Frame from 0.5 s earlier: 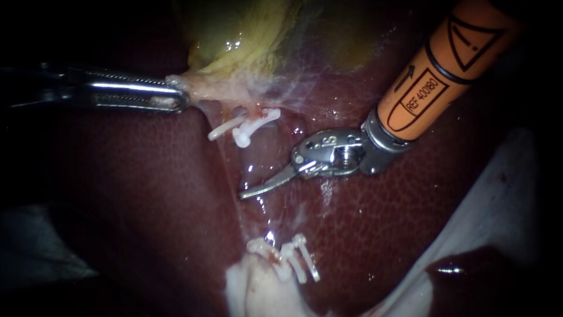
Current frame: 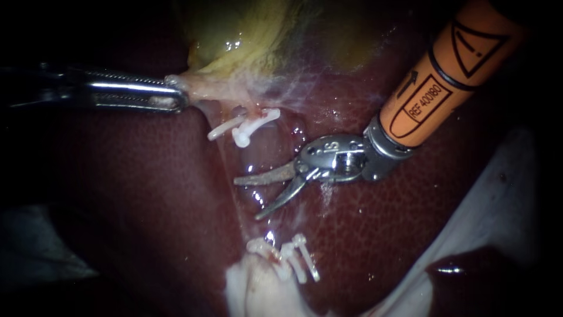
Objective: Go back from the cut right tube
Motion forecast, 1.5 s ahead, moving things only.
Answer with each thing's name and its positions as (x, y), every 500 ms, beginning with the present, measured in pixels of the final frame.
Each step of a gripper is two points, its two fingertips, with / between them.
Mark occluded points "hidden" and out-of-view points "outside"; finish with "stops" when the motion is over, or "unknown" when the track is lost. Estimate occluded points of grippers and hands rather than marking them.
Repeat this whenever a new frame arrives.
thin white clip: (226, 128) (225, 128) (229, 130) (239, 135)
thick white clip: (254, 127) (252, 126) (257, 128) (268, 133)
left gripper: (183, 91)/(182, 107) (181, 91)/(180, 107) (187, 96)/(185, 112) (207, 107)/(205, 122)
right gripper: (235, 181)/(257, 218) (282, 172)/(289, 217) (320, 162)/(321, 211) (338, 158)/(337, 209)

